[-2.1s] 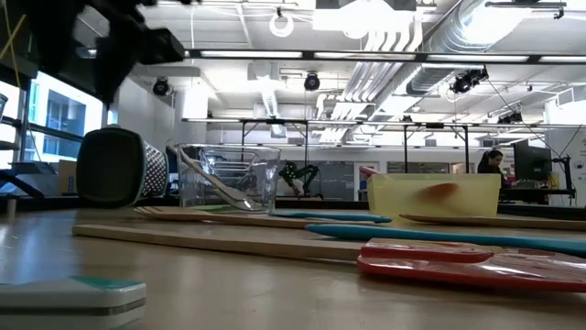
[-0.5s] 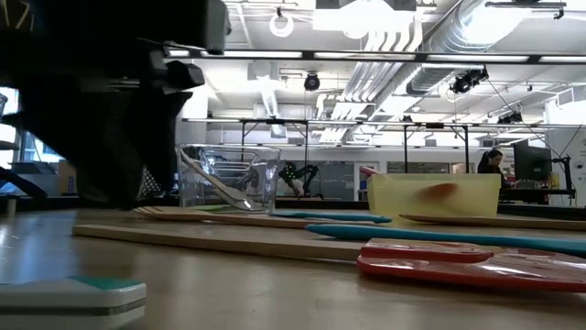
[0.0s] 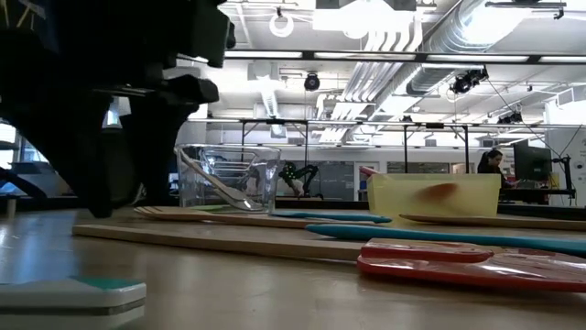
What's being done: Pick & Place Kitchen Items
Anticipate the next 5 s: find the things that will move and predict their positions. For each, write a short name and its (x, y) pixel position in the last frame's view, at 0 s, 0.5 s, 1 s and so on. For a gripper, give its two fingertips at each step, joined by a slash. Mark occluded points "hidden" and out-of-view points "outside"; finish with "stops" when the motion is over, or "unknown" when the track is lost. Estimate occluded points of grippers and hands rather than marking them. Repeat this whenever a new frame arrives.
red spatula with wooden handle: (348, 253) (348, 253) (348, 253) (347, 253) (347, 253) (346, 253) (346, 253) (346, 253) (344, 243) (341, 241) (339, 245)
robot's left gripper: (153, 198)/(104, 212) (134, 240)/(81, 250) (123, 269)/(71, 286) (122, 271)/(87, 283) (112, 276)/(95, 281) (113, 276)/(93, 282) (112, 276)/(93, 282) (111, 276)/(92, 282) (110, 277)/(90, 283) (110, 277)/(90, 283) (103, 281)/(82, 287)
robot's right gripper: outside outside outside outside outside outside/(554, 212) outside/(488, 226) outside/(452, 247) (477, 306)/(402, 229) (453, 299)/(414, 258) (430, 281)/(409, 256)

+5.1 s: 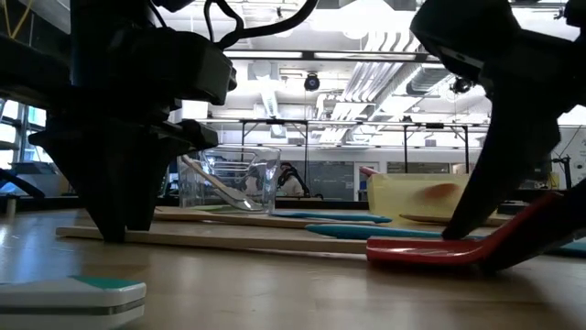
red spatula with wooden handle: (339, 246) (337, 240) (335, 235) (332, 175) (330, 97) hidden hidden hidden hidden hidden hidden
robot's left gripper: (103, 281)/(81, 287) (118, 259)/(98, 263) (140, 181)/(124, 180) outside outside outside stops
robot's right gripper: (424, 276)/(409, 258) (430, 271)/(428, 268) (434, 253)/(432, 251) (430, 236)/(429, 236) (425, 17)/(425, 17) outside outside stops

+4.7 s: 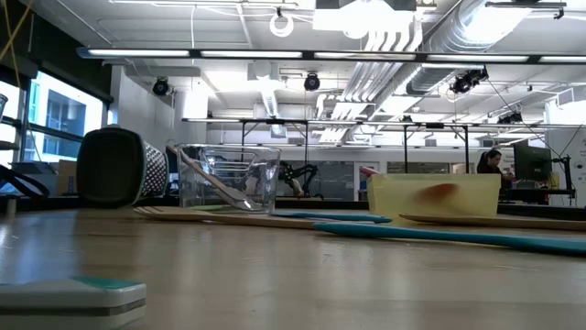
red spatula with wooden handle: hidden hidden hidden hidden hidden hidden hidden hidden (273, 20) (265, 41) (251, 77)
robot's left gripper: outside outside outside outside outside outside outside outside outside (270, 37)/(270, 36) (255, 70)/(255, 69)

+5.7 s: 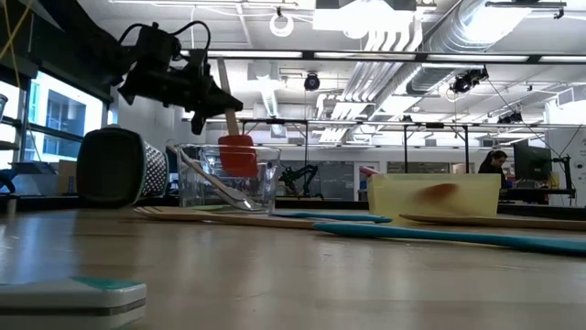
red spatula with wooden handle: (233, 126) (234, 144) (235, 162) (236, 173) (236, 175) (237, 178) (238, 183) stops
clear plastic container: (229, 179) (225, 178) (221, 177) (219, 177) stops
robot's left gripper: (242, 103)/(242, 103) (251, 122)/(251, 121) (254, 143)/(254, 143) (250, 152)/(250, 149) (249, 156)/(251, 146) (249, 161)/(253, 147) (241, 180)/(249, 168) (229, 161)/(241, 158) (174, 143)/(183, 141) (96, 111)/(89, 108) (41, 65)/outside

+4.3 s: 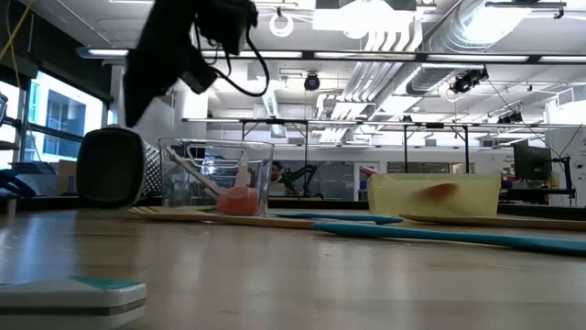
robot's left gripper: (129, 125)/(132, 123) (58, 99)/(25, 90) (88, 49)/(29, 12) (123, 31)/outside (120, 37)/(73, 0) (117, 43)/(69, 12) (122, 46)/(78, 19) (125, 46)/(82, 19) (127, 46)/(86, 21) stops
robot's right gripper: outside outside outside (387, 128)/(387, 133) (388, 164)/(389, 173) (393, 172)/(389, 180) (387, 214)/(382, 211) (389, 248)/(385, 238) (394, 278)/(399, 264) (396, 276)/(399, 262) (408, 267)/(408, 265)

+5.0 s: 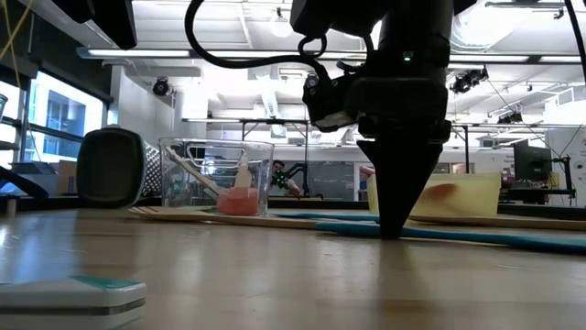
large teal spatula: (473, 237) (476, 237) (502, 237) (511, 235) (509, 225) (483, 149) (509, 32) (506, 6) (493, 4) (471, 4) (476, 5)
robot's left gripper: (127, 46)/(86, 22) (129, 47)/(90, 23) (156, 42)/(128, 25) (160, 42)/(133, 27) (140, 92)/(112, 88) (184, 90)/(160, 83) (184, 12)/outside outside outside outside outside
robot's right gripper: (408, 267)/(408, 265) (412, 248)/(412, 247) (433, 236)/(432, 235) (443, 234)/(443, 233) (436, 224)/(436, 223) (383, 135)/(383, 135) outside outside outside outside outside

